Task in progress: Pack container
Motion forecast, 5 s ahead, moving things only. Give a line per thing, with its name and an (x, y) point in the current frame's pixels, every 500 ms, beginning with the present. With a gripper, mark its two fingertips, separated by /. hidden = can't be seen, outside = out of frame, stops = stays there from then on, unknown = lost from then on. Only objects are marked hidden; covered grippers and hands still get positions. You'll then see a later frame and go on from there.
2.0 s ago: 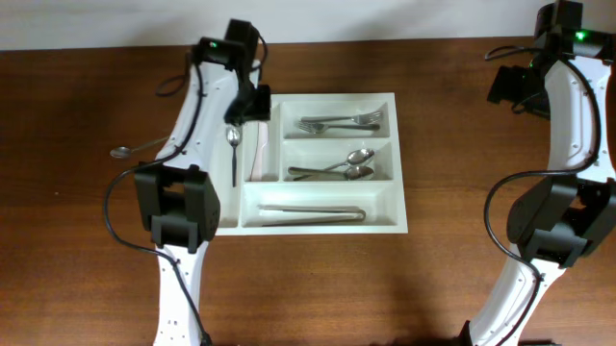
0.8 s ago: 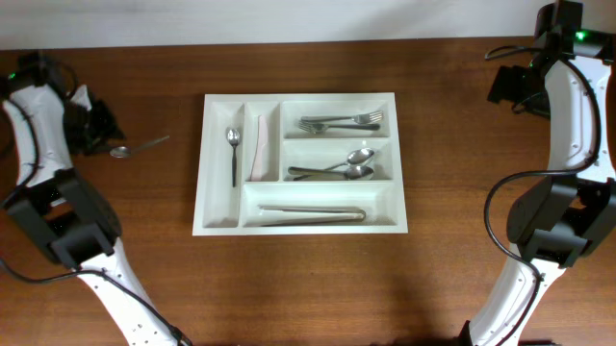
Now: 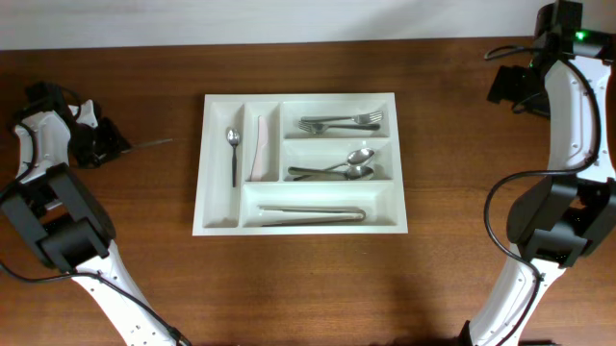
small metal teaspoon: (140, 146) (147, 148) (141, 118) (158, 114) (191, 127) (212, 137) (216, 162) (229, 166) stops
robot's left gripper: (119, 151)/(128, 145) (127, 143)/(128, 143) (127, 120)/(127, 120) (123, 75)/(123, 75) (184, 92)/(184, 92) (206, 117)/(206, 117) (216, 140)/(216, 140) (209, 122)/(239, 136) (140, 71)/(188, 71) (132, 79)/(181, 70) (132, 79)/(181, 70)

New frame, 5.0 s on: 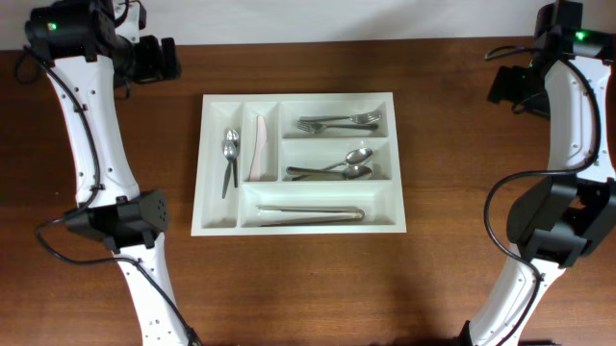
robot's left gripper: (132, 79)/(181, 70) outside/(133, 12) (108, 118)/(178, 133) (149, 191)/(209, 204) (159, 215)/(214, 222) (159, 225)/(212, 229) stops
robot's right gripper: (500, 101)/(548, 116) (500, 101)/(548, 116) (500, 101)/(548, 116) (500, 101)/(548, 116) (500, 101)/(548, 116) (500, 101)/(548, 116) (500, 101)/(548, 116) (500, 101)/(548, 116) (500, 68)/(559, 86) (462, 169)/(516, 181) (450, 206)/(500, 215)

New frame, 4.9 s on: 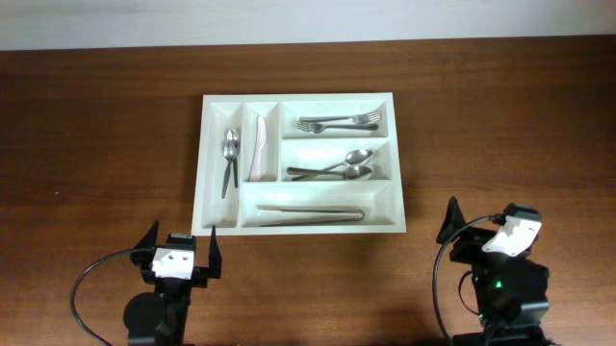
robot's right gripper: (452, 201)/(503, 211) (446, 212)/(495, 221) (438, 216)/(486, 221) (433, 217)/(482, 220) (431, 218)/(479, 219) (425, 221)/(473, 220) stops

